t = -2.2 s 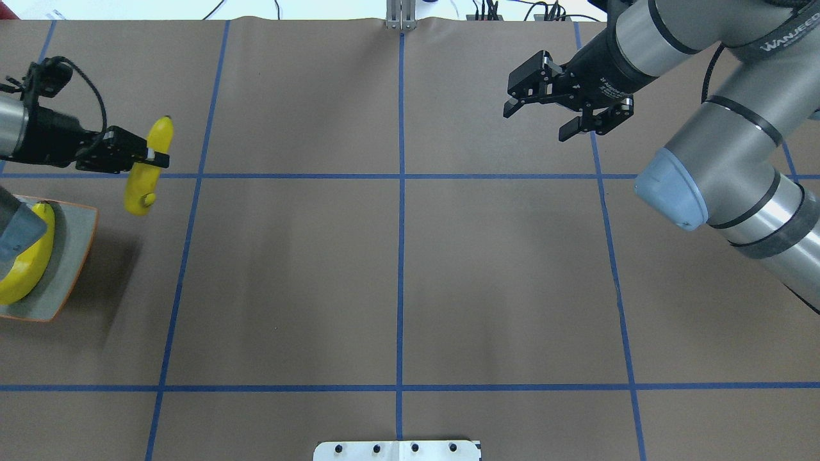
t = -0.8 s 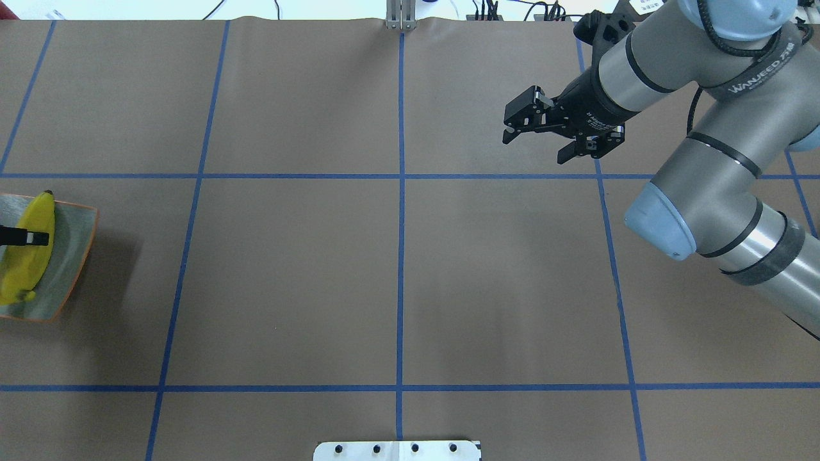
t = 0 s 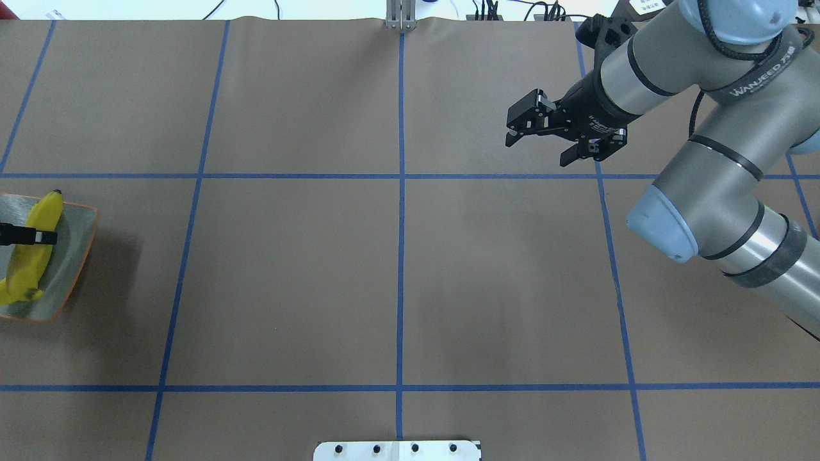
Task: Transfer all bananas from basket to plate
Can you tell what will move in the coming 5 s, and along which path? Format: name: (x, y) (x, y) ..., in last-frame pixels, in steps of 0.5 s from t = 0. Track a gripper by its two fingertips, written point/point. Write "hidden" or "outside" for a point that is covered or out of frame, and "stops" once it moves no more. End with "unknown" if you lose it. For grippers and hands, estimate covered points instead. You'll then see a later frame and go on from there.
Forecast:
robot's left gripper: (42, 236)/(55, 238) (49, 237)/(63, 238) (34, 236)/(64, 240) (43, 219)/(72, 221) (57, 155)/(89, 155) (48, 85)/(89, 94) (55, 51)/(103, 64) (93, 52)/(141, 67) (120, 64)/(167, 80) (135, 71)/(182, 86) (154, 76)/(201, 90)
robot's right gripper: (509, 142)/(558, 160) (510, 143)/(559, 161) (509, 143)/(559, 161) (522, 137)/(572, 154) (587, 138)/(635, 147) (647, 145)/(695, 148) (735, 159)/(784, 154) outside outside outside outside

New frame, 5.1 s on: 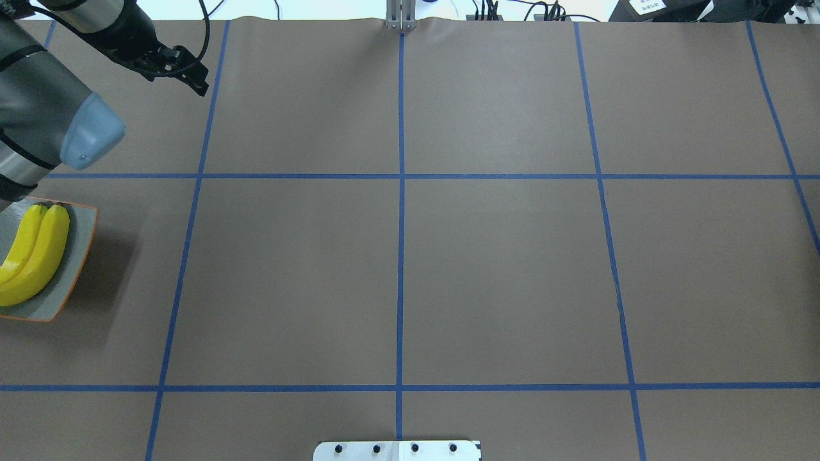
robot's left gripper: (155, 76)/(202, 91) (161, 81)/(208, 96) (164, 87)/(211, 102) stops

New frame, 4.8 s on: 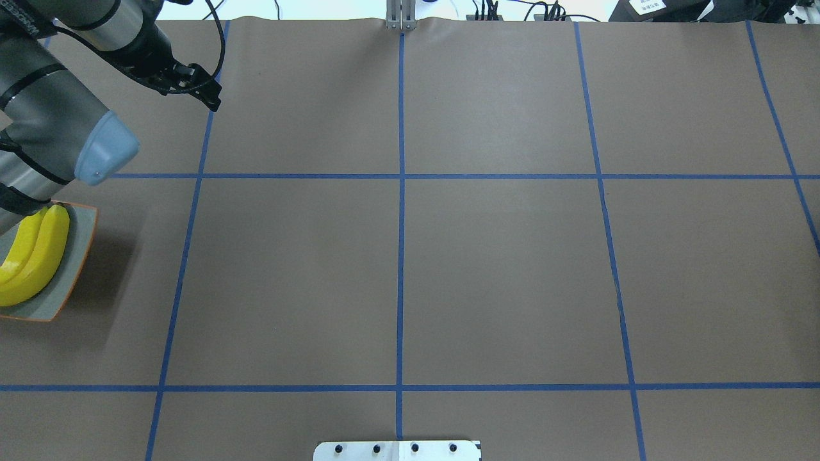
yellow banana: hidden hidden hidden (802, 83) (710, 92) (600, 125) (510, 151) (459, 169) (441, 172) (436, 172) (433, 172)
robot's left gripper: (169, 91)/(215, 106) (170, 92)/(215, 108) (172, 95)/(218, 110) (181, 102)/(227, 114) (203, 93)/(251, 98) (243, 94)/(291, 85) (287, 107)/(331, 86) (320, 129)/(364, 105) (355, 159)/(400, 132) (371, 175)/(417, 149) (388, 200)/(435, 177)
robot's right gripper: outside outside outside outside (703, 52)/(725, 62) (600, 89)/(621, 100) (515, 107)/(536, 119) (463, 116)/(484, 129) (442, 116)/(464, 128) (437, 113)/(459, 125) (435, 112)/(457, 124)

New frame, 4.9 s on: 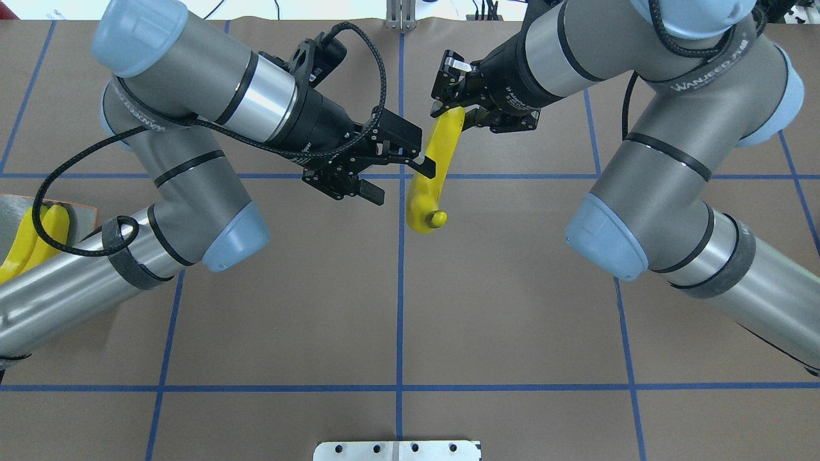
yellow banana: (433, 172) (433, 174) (433, 175) (433, 177) (433, 177) (428, 176) (342, 181) (236, 180) (111, 180) (39, 201) (2, 205)
robot's left gripper: (385, 197)/(432, 173) (393, 209)/(440, 186) (407, 208)/(447, 190) (422, 212)/(445, 202) (420, 214)/(443, 204) (417, 214)/(440, 204) (371, 218)/(392, 206) (231, 218)/(249, 202) (103, 217)/(119, 204) (25, 249)/(38, 241) outside
robot's right gripper: (435, 112)/(457, 124) (436, 113)/(458, 125) (433, 116)/(455, 128) (433, 116)/(456, 128) (431, 113)/(462, 130) (425, 98)/(479, 128) (455, 64)/(506, 99) (494, 49)/(542, 85) (558, 56)/(605, 84) (623, 66)/(675, 82) (656, 69)/(711, 79)

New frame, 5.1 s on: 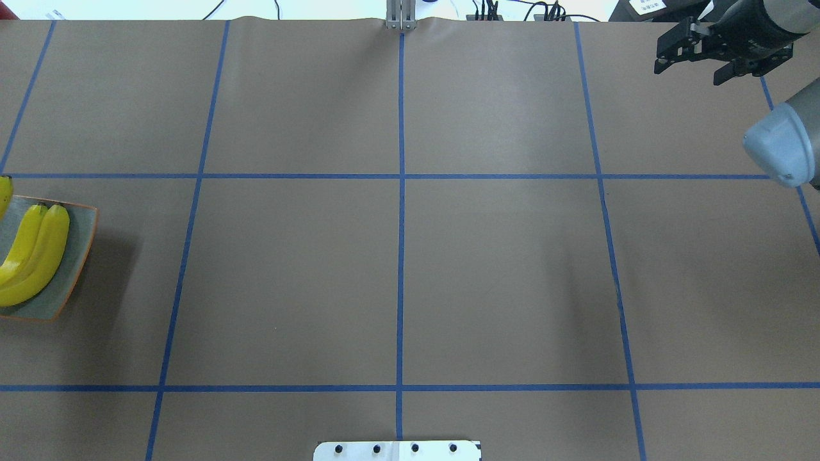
yellow banana: (0, 204) (0, 195) (0, 192) (2, 195) (12, 227) stops
robot's left gripper: outside outside outside outside outside outside outside/(13, 170) (17, 121)/(49, 114) (31, 103)/(64, 94) (35, 100)/(70, 93) (39, 103)/(73, 96)
robot's right gripper: (657, 69)/(712, 79) (658, 69)/(713, 79) (659, 69)/(713, 79) (659, 69)/(714, 79) (660, 69)/(714, 79) (672, 63)/(728, 72) (781, 67)/outside outside outside outside outside

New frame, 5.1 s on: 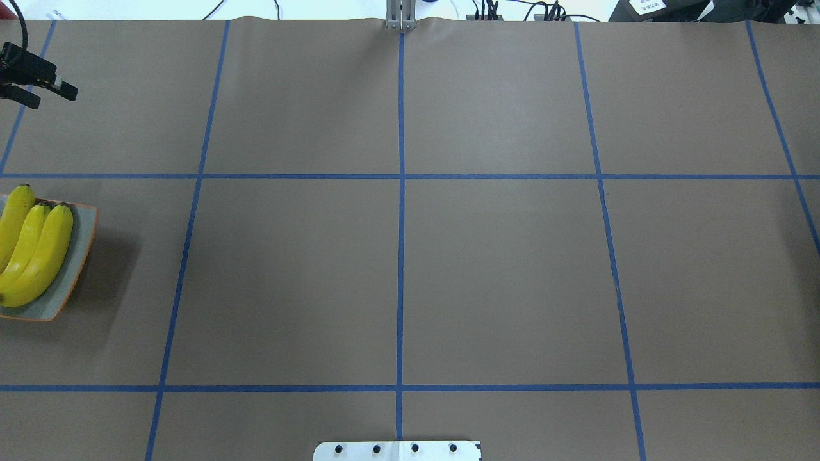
robot's left gripper: (39, 103)/(74, 96) (41, 105)/(75, 98) (40, 108)/(75, 100) (41, 109)/(75, 102) (43, 111)/(77, 104) (44, 112)/(78, 106) (44, 115)/(78, 108) stops

